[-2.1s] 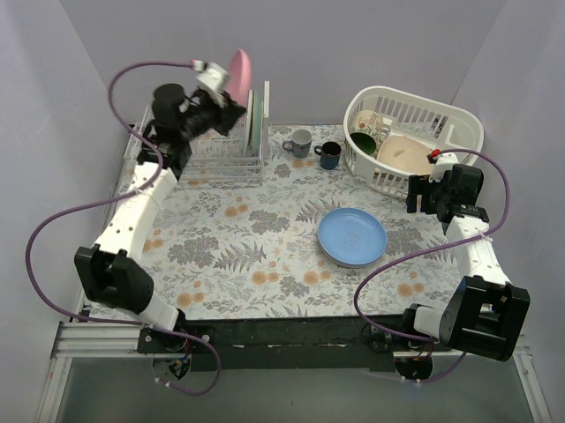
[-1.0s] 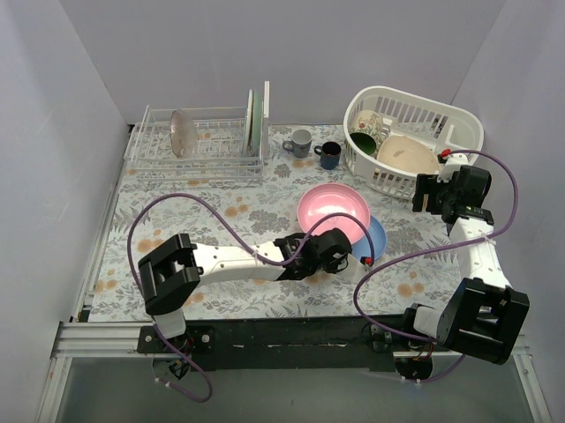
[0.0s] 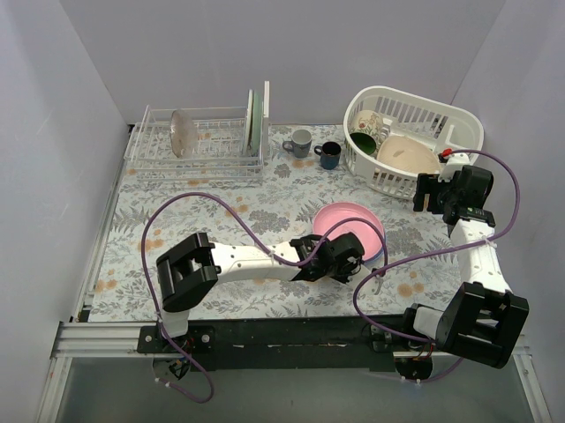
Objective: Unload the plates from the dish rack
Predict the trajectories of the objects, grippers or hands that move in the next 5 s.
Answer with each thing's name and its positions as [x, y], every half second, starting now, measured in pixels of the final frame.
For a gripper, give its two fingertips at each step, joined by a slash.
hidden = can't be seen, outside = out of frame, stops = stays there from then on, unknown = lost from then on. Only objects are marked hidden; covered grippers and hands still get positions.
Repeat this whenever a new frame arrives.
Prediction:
robot's left gripper: [340, 257]/[339, 260] [341, 260]/[340, 263] [344, 261]/[343, 264] [346, 257]/[343, 266] [346, 251]/[341, 266] [309, 174]/[319, 199] [214, 128]/[245, 140] [195, 125]/[223, 133] [220, 131]/[242, 141] [227, 128]/[249, 138] [227, 123]/[249, 133]

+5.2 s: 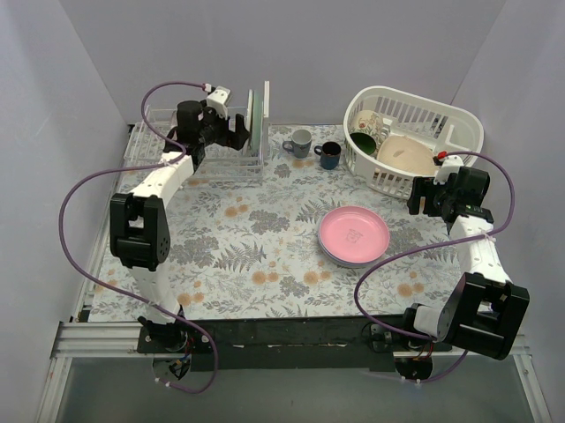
white plate with watermelon pattern: [249, 123] [250, 120] [249, 118] [249, 118] [249, 118] [248, 118] [248, 117] [246, 116] [242, 115] stops
robot's left gripper: [229, 124]/[251, 134] [234, 120]/[254, 129] [237, 127]/[255, 135] [236, 128]/[253, 136] [234, 125]/[252, 134] [234, 121]/[252, 130] [238, 116]/[254, 124] [247, 121]/[252, 123] [245, 121]/[249, 123] [237, 121]/[241, 121] [235, 119]/[239, 119]

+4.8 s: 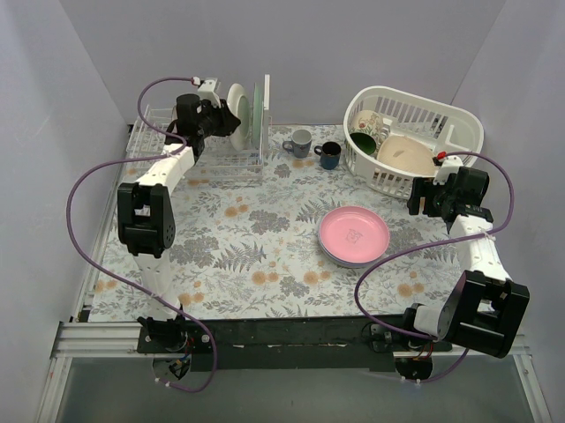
white plate with watermelon pattern: [238, 116] [238, 115] [228, 110] [244, 113] hidden [281, 198] [277, 208] [271, 225] [265, 240] stops
robot's left gripper: [236, 120]/[240, 120] [235, 117]/[238, 118] [229, 105]/[233, 106] [238, 99]/[242, 102] [279, 151]/[281, 154] [299, 193]/[300, 197] [286, 217]/[287, 221] [277, 235]/[277, 239] [283, 250]/[283, 254] [287, 249]/[288, 253] [289, 250]/[290, 254]
robot's right gripper: [409, 203]/[435, 202] [409, 203]/[435, 202] [409, 203]/[435, 203] [403, 200]/[429, 198] [400, 165]/[425, 159] [375, 160]/[393, 151] [372, 163]/[389, 152] [371, 165]/[389, 156] [371, 171]/[389, 162] [370, 177]/[388, 168] [369, 181]/[387, 172]

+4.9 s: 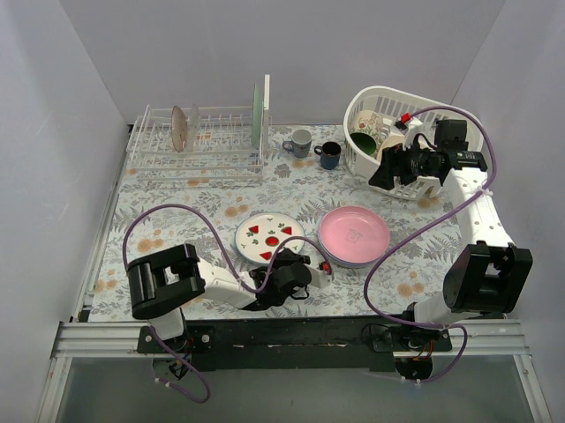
robot's left gripper: [288, 250]/[289, 254] [288, 250]/[289, 256] [288, 253]/[290, 260] [287, 251]/[291, 261] [290, 252]/[295, 268] [288, 237]/[296, 261] [237, 116]/[269, 134] [224, 104]/[252, 114] [232, 105]/[258, 114] [238, 112]/[263, 121] [245, 115]/[261, 120]
robot's right gripper: [369, 181]/[387, 172] [369, 181]/[387, 172] [369, 181]/[387, 172] [369, 183]/[387, 174] [368, 184]/[386, 175] [369, 184]/[387, 175] [370, 195]/[388, 186] [369, 202]/[387, 193] stops

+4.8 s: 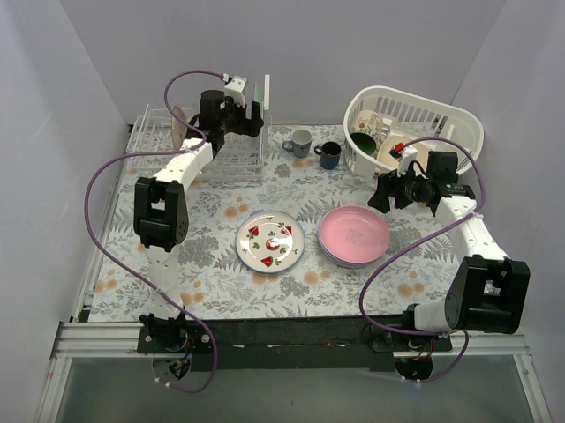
light green plate: [257, 115] [254, 115] [254, 115] [253, 114] [251, 114] [250, 113] [248, 111] [247, 109] [247, 107] [240, 102] hidden
robot's left gripper: [242, 115]/[263, 122] [251, 117]/[259, 119] [254, 117]/[258, 118] [252, 116]/[256, 117] [251, 116]/[255, 117] [248, 112]/[252, 111] [246, 103]/[249, 102] [246, 97]/[250, 96] [246, 89]/[249, 88] [238, 82]/[242, 82] [267, 133]/[271, 136]

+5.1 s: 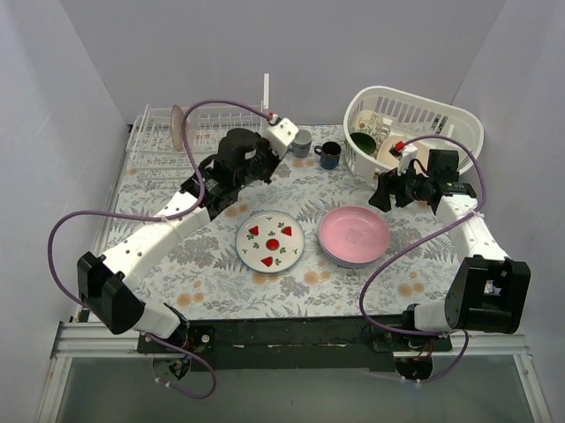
light green plate: hidden [261, 202] [256, 220] [261, 229] [264, 236] [266, 240] [266, 243] [265, 246] [267, 247] [269, 248] [271, 251]
robot's left gripper: [276, 152]/[280, 156] [283, 211]/[285, 215] [276, 228]/[278, 231] [283, 244]/[285, 248] [282, 253]/[282, 256] [285, 252]/[286, 256] [284, 255]/[285, 258] [284, 258]/[284, 261] [286, 259]/[287, 262] [288, 261]/[289, 266] [289, 261]/[290, 271]

